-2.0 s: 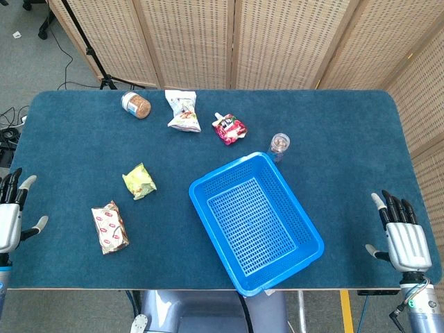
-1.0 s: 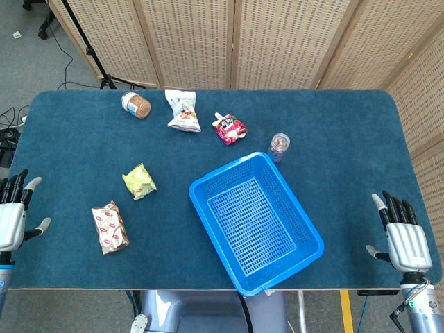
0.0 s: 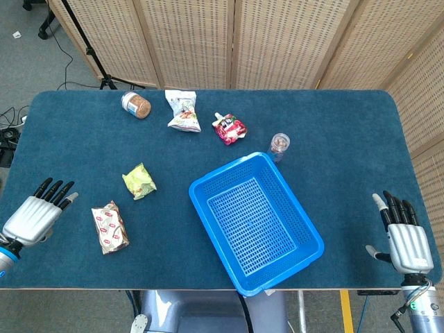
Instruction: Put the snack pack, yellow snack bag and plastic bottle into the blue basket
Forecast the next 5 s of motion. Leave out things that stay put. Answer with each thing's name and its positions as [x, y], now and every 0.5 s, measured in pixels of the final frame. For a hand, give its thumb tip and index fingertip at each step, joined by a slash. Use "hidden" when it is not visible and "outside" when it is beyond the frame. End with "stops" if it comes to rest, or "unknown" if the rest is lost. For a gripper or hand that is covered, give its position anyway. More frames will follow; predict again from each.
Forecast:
white and red foil snack pack: [110, 228] [110, 228] [110, 228] [110, 228] [107, 226] [104, 217] [124, 195] [180, 187] [228, 197] [243, 209] [244, 212]
left robot hand: [51, 232]/[77, 194] [75, 230]/[98, 202] [101, 232]/[123, 203] [110, 237]/[131, 210] [105, 234]/[122, 211] [99, 224]/[116, 201] [117, 201]/[134, 177] [175, 194]/[196, 168] [225, 204]/[246, 180] [234, 207]/[256, 180] [212, 187]/[233, 157]
right robot hand: [367, 246]/[374, 194] [366, 246]/[373, 194] [366, 245]/[373, 194] [367, 245]/[375, 193] [367, 245]/[375, 193] [366, 245]/[375, 193] [367, 244]/[376, 192] [373, 243]/[384, 191] [379, 241]/[394, 190] [383, 240]/[399, 188] [382, 240]/[398, 189]

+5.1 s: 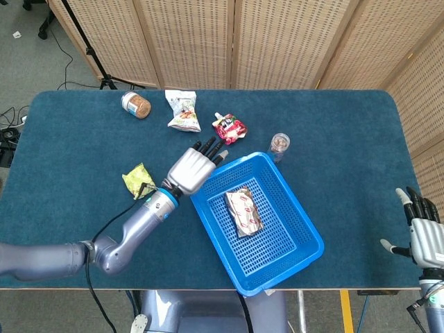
yellow snack bag: [139, 182] [139, 182] [139, 182] [139, 182] [139, 182] [141, 182] [142, 174] [160, 170] [202, 184] [231, 204] [236, 210]
left robot hand: [206, 182]/[228, 151] [112, 178]/[137, 134] [87, 191]/[109, 149] [112, 198]/[135, 161] [128, 198]/[147, 164] [135, 194]/[150, 168] [136, 185]/[151, 162] [153, 183]/[169, 159] [193, 197]/[213, 173] [220, 215]/[241, 190] [217, 210]/[239, 176]
right robot hand: [382, 240]/[397, 189] [376, 241]/[389, 189] [370, 243]/[381, 191] [372, 242]/[383, 191] [372, 243]/[384, 191] [373, 242]/[385, 191] [374, 242]/[386, 191] [375, 242]/[388, 191] [379, 242]/[395, 190] [386, 241]/[405, 189] [389, 241]/[410, 189]

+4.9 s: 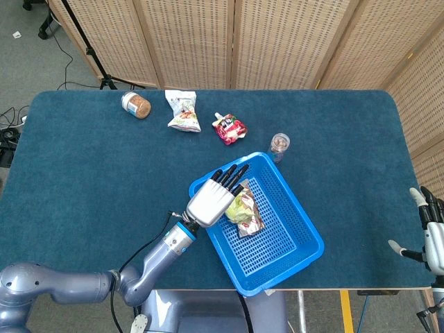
yellow snack bag: [238, 209] [226, 213] stops
left robot hand: [224, 214]/[248, 180] [189, 197]/[207, 158] [120, 203]/[125, 159] [83, 221]/[80, 177] [77, 224]/[73, 181] [79, 222]/[74, 179] [80, 223]/[74, 180] [81, 223]/[75, 180] [85, 226]/[81, 183] [88, 229]/[86, 186] [91, 231]/[90, 189]
right robot hand: [389, 241]/[411, 189] [387, 241]/[407, 189] [382, 241]/[398, 189] [375, 241]/[387, 190] [370, 240]/[379, 189] [358, 226]/[365, 176] [321, 189]/[321, 137] [299, 171]/[290, 122] [288, 168]/[276, 123] [279, 166]/[264, 125] [286, 161]/[273, 122]

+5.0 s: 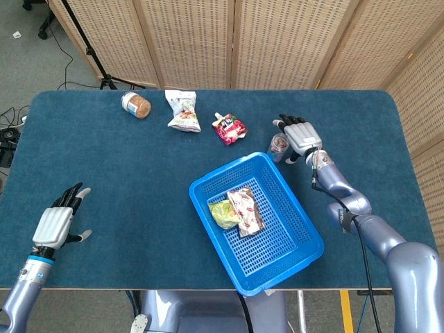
clear plastic bottle: [278, 148] [277, 148] [280, 150] [281, 150] [282, 145] [279, 140] [279, 151] [286, 166] [283, 186] [278, 203] [274, 218]
left robot hand: [91, 231]/[90, 189] [92, 232]/[92, 189] [94, 233]/[94, 190] [94, 233]/[94, 190] [95, 234]/[95, 192] [96, 236]/[98, 194] stops
right robot hand: [286, 161]/[273, 122] [282, 163]/[273, 131] [284, 163]/[277, 136] [285, 161]/[278, 137] [286, 156]/[278, 131] [285, 152]/[274, 124] [286, 164]/[275, 135] [292, 181]/[281, 151] [290, 200]/[277, 170] [287, 217]/[273, 186] [288, 219]/[270, 177]

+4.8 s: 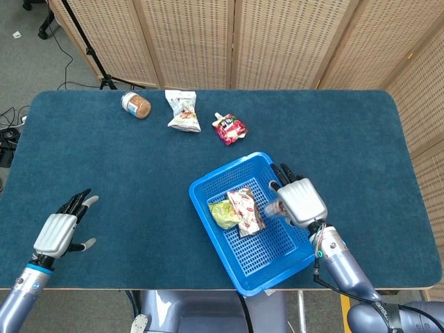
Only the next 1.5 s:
clear plastic bottle: [279, 208] [268, 234] [276, 243] [277, 245]
left robot hand: [95, 239]/[98, 197] [92, 237]/[94, 194] [75, 225]/[71, 182] [60, 227]/[54, 184]
right robot hand: [287, 220]/[270, 183] [290, 218]/[269, 169] [332, 215]/[330, 164] [362, 235]/[368, 185]

